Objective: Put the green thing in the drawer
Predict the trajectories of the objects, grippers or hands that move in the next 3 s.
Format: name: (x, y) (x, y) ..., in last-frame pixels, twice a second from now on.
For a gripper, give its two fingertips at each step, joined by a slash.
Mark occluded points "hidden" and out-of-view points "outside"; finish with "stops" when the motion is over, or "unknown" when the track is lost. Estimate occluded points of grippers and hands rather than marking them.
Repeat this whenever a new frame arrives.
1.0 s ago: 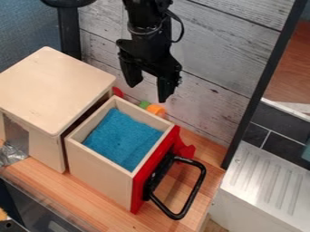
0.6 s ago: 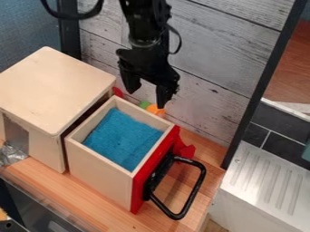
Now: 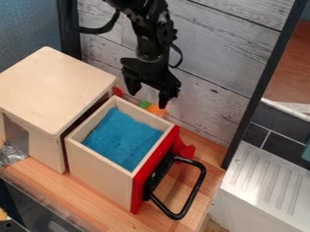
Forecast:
orange toy fruit with green top: (152, 111) (152, 111) (151, 111) (151, 110) (151, 94) (134, 87) (111, 116)
black robot gripper: (133, 94)/(162, 108) (138, 97)/(166, 111) (137, 103)/(164, 116) (137, 106)/(162, 118) (135, 90)/(160, 100) (116, 81)/(141, 92) (87, 95)/(115, 108)

